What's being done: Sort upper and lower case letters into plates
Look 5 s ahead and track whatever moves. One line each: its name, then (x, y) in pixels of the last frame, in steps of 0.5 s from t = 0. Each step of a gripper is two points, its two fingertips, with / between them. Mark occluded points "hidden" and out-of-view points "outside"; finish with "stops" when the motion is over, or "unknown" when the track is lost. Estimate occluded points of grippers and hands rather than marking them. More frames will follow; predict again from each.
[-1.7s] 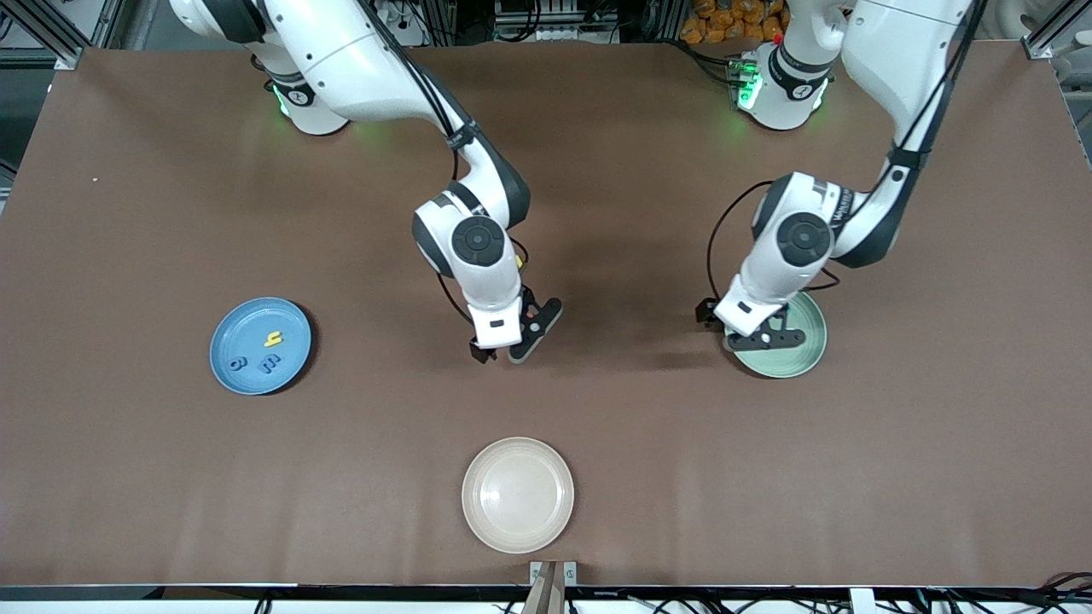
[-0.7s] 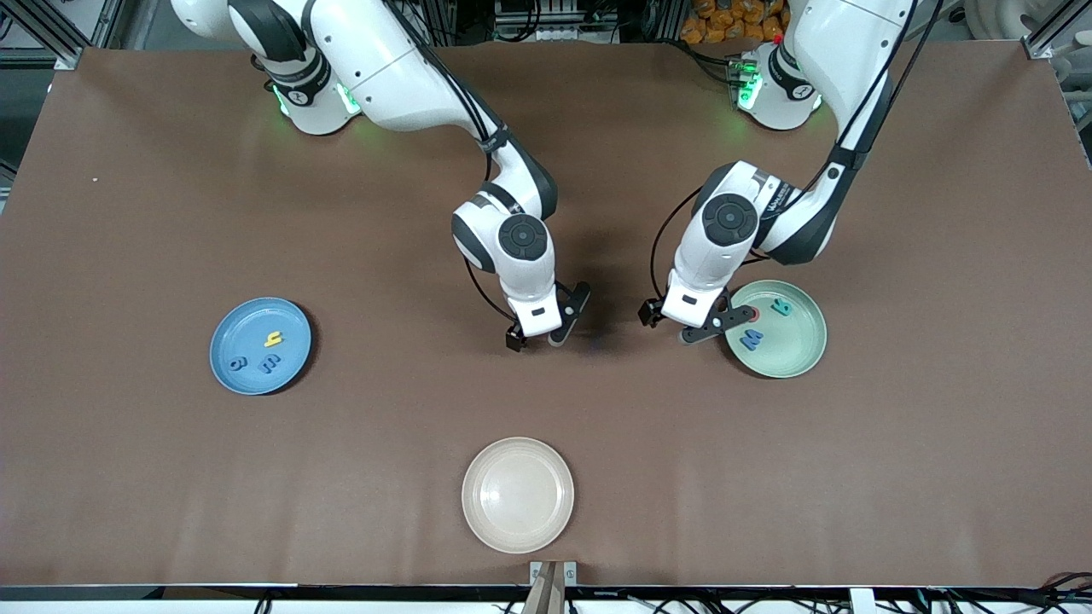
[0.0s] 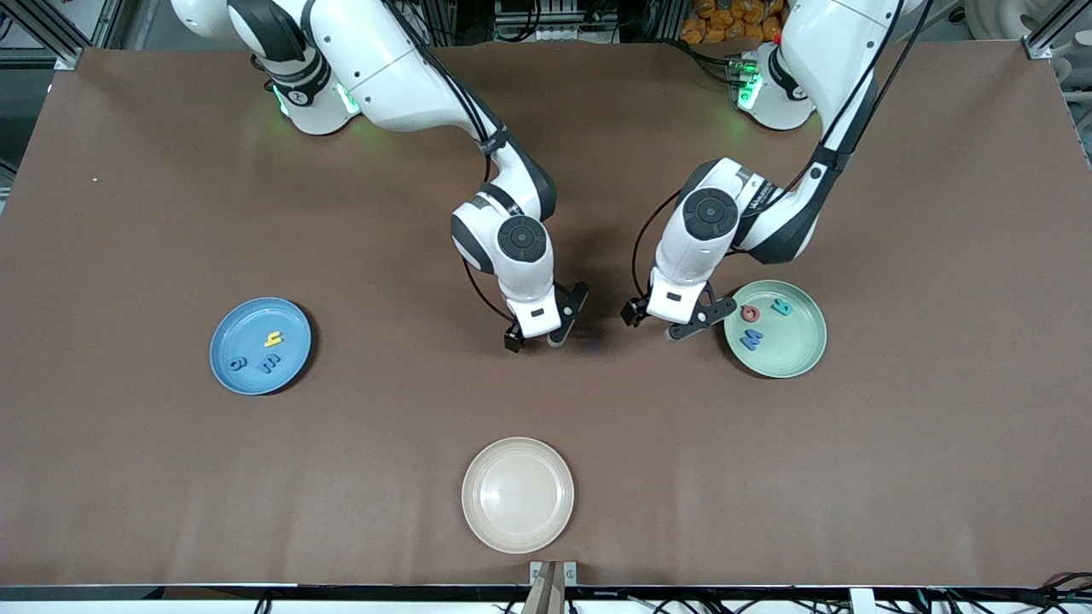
robot's left gripper: (636, 324)/(675, 304) (608, 327)/(644, 303) (609, 329)/(644, 305) (609, 329)/(644, 305) (589, 319)/(621, 291) (541, 295)/(574, 266) (494, 256)/(535, 240) (500, 266)/(541, 254) (505, 272)/(541, 251) stops
robot's right gripper: (520, 343)/(540, 307) (521, 343)/(539, 307) (527, 335)/(533, 322) (513, 336)/(519, 325) (440, 367)/(450, 357) (354, 382)/(368, 375) (274, 386)/(289, 383) (214, 370)/(229, 369) (236, 340)/(250, 339) (200, 338)/(239, 338) (172, 347)/(220, 344)

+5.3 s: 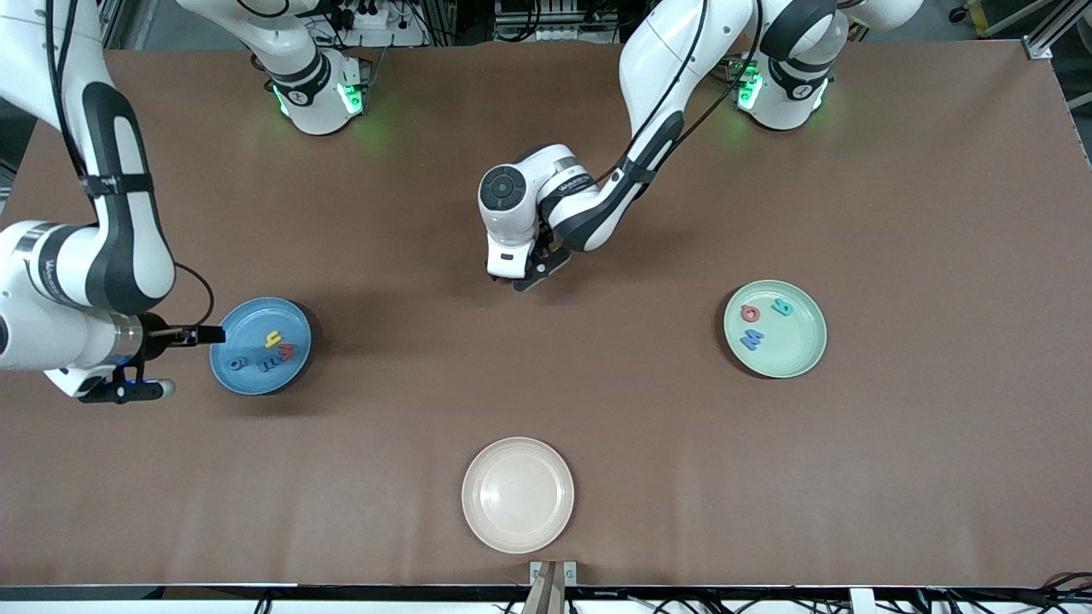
robot's left gripper: (508, 274)/(537, 253) (510, 272)/(533, 255) (514, 267)/(528, 258) (514, 268)/(526, 259) (536, 268)/(548, 259) (608, 257)/(623, 251) (700, 295)/(717, 292) (774, 319)/(791, 320) (776, 322)/(793, 325) (781, 323)/(814, 331) (782, 319)/(831, 329)
robot's right gripper: (174, 338)/(222, 336) (177, 312)/(226, 307) (112, 301)/(166, 298) (20, 279)/(89, 274) (20, 250)/(97, 253) (42, 236)/(116, 237) (55, 234)/(129, 234) (60, 235)/(134, 234) (65, 234)/(138, 233) (36, 223)/(110, 225) (32, 221)/(105, 226)

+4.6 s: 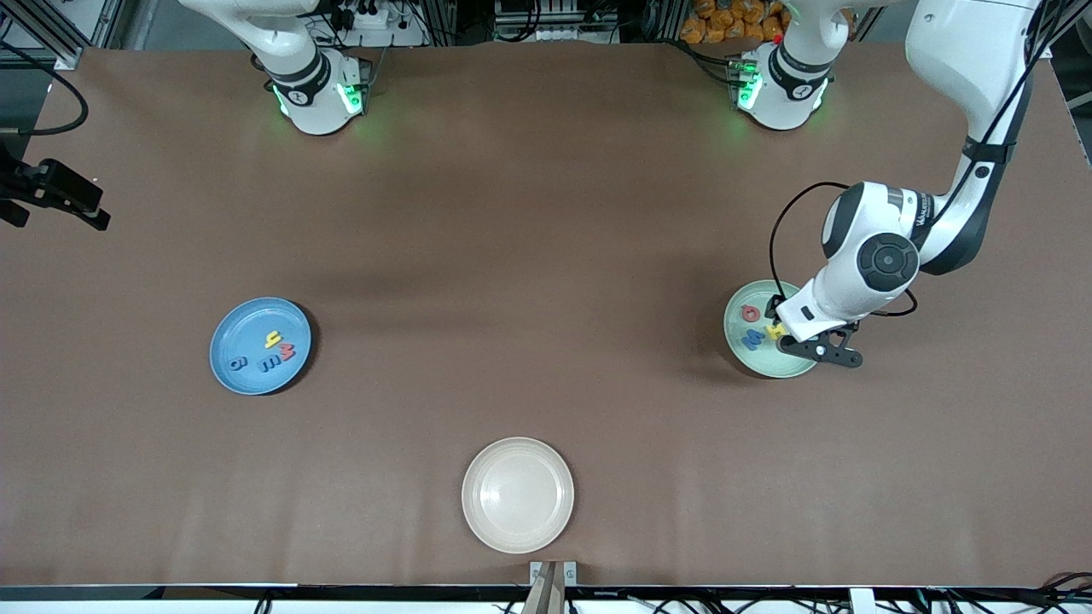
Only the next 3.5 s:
robot's left gripper: (778, 322)/(818, 331) (787, 316)/(839, 326) (828, 285)/(890, 292) (900, 248)/(974, 253) (917, 224)/(992, 230) (924, 234)/(997, 237) (936, 236)/(1010, 238) (950, 236)/(1026, 237)

